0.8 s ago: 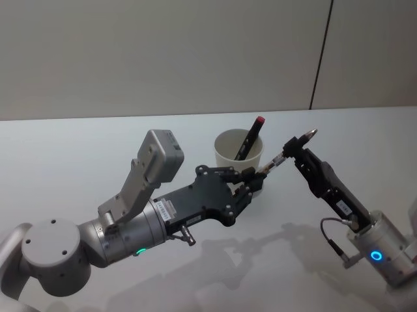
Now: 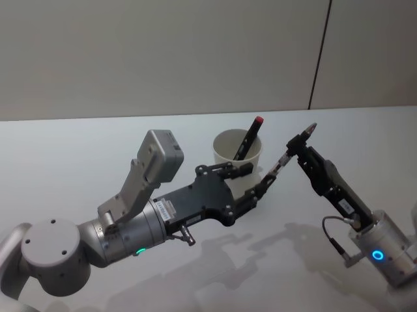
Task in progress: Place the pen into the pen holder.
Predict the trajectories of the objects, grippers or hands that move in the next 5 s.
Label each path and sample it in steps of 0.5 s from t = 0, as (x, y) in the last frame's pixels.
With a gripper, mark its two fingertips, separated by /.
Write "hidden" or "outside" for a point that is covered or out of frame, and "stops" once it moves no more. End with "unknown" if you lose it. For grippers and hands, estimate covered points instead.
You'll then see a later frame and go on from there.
black and silver pen: (283, 160) (281, 160) (281, 154) (286, 134) (289, 117) (284, 108) (271, 106) (262, 107) (257, 108) (252, 104) (244, 107)
left gripper: (252, 167)/(265, 188) (245, 160)/(274, 194) stops
right gripper: (289, 144)/(297, 136) (285, 144)/(295, 136) (283, 138)/(294, 127) (285, 119)/(297, 106) (287, 104)/(297, 92) (281, 95)/(291, 84) (267, 93)/(277, 82) (259, 93)/(268, 83) (254, 95)/(263, 85) (250, 90)/(259, 81) (241, 92)/(250, 83)

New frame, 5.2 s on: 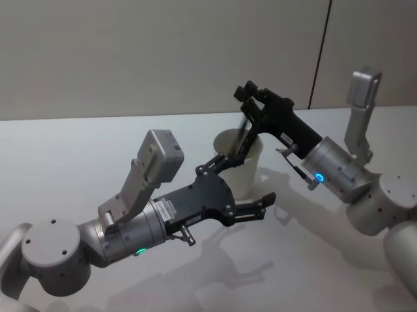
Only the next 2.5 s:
black and silver pen: (240, 136) (240, 148) stops
right gripper: (237, 94)/(248, 84) (230, 96)/(251, 84) (233, 100)/(263, 83) (246, 106)/(276, 87) (257, 110)/(287, 91) (259, 111)/(290, 92)

